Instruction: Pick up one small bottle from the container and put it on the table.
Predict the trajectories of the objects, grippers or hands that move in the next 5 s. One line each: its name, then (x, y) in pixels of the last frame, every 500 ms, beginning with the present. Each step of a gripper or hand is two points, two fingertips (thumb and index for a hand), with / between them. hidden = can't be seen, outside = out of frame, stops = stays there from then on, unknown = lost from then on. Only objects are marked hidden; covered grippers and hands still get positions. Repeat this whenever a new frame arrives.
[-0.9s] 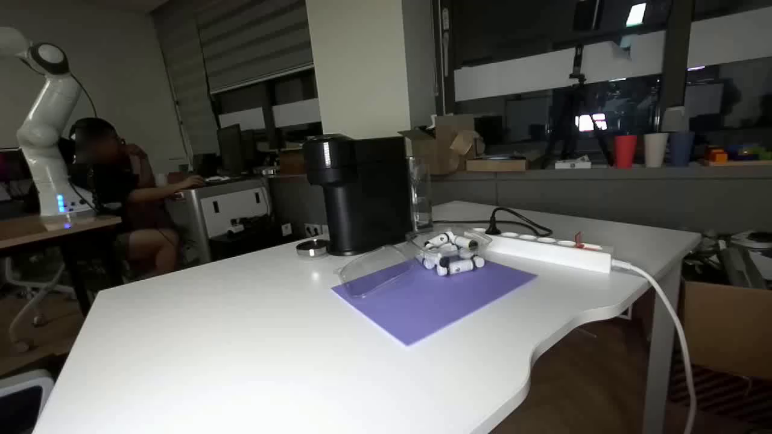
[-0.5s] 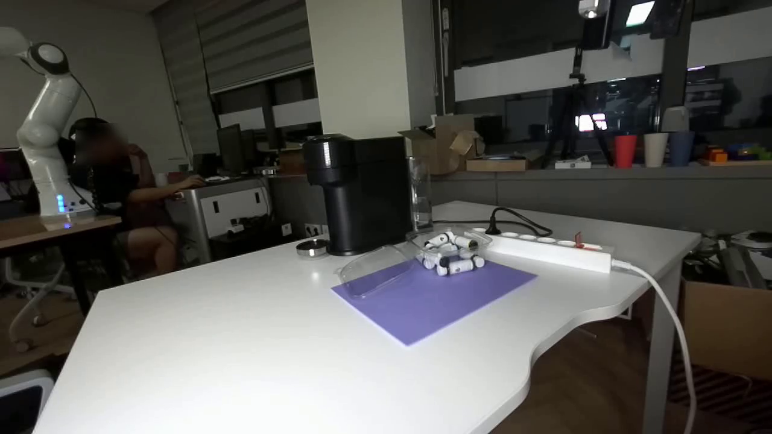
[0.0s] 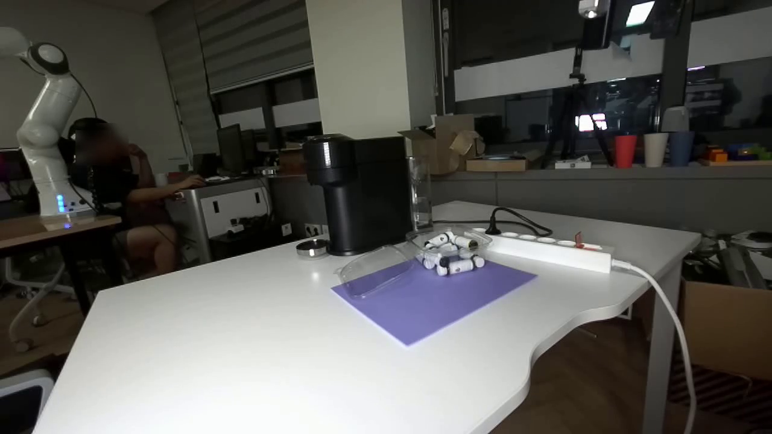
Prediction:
hand on the left: (131, 153)/(128, 146) (131, 153)/(128, 146) (131, 153)/(128, 146) (131, 153)/(128, 146) (131, 153)/(129, 147) (134, 156)/(133, 151) (139, 165)/(140, 160) (145, 175)/(147, 170) (150, 182)/(152, 177) stops
gripper: (657, 35)/(596, 46) (619, 39)/(567, 48) (584, 80)/(549, 88) (551, 100)/(524, 106) (550, 101)/(523, 107) (551, 102)/(524, 108) (533, 108)/(509, 116) (484, 141)/(470, 149) (459, 169)/(454, 178) (461, 182)/(467, 189) (460, 182)/(467, 189)

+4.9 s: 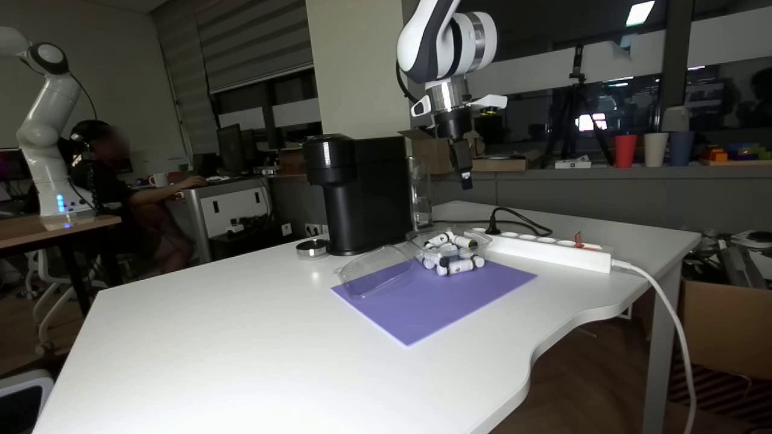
small white bottle: (439, 240) (439, 240) (439, 240) (439, 240) (439, 240) (440, 242) (442, 241) (437, 226) (415, 225) (378, 267) (338, 310)
gripper: (460, 182)/(467, 189) (453, 189)/(469, 196) (443, 212)/(463, 220) (438, 228)/(458, 239) (434, 231)/(454, 243) (436, 239)/(453, 250) (440, 243)/(448, 248) (437, 228)/(441, 231) (420, 213)/(419, 217) (378, 281)/(372, 287) (344, 312)/(332, 317)

